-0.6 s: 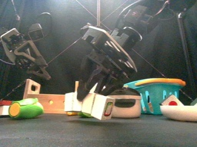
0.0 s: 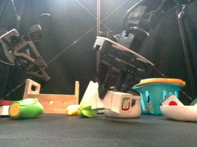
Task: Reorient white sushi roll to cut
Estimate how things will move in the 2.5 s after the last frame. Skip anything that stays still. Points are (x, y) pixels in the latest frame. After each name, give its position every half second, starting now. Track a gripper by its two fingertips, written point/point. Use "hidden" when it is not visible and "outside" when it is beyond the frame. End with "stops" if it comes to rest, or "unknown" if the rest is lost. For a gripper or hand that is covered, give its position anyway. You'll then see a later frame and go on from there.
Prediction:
white sushi roll: (112, 102) (124, 100) (128, 106) (129, 107) (124, 113) (124, 113)
left gripper: (48, 81)/(50, 79) (47, 81)/(50, 79) (47, 81)/(49, 79) (45, 83)/(47, 81) stops
right gripper: (101, 99)/(119, 98) (112, 96)/(129, 95) (115, 100)/(135, 100) (114, 100)/(138, 102) (103, 100)/(138, 107) (100, 107)/(143, 115)

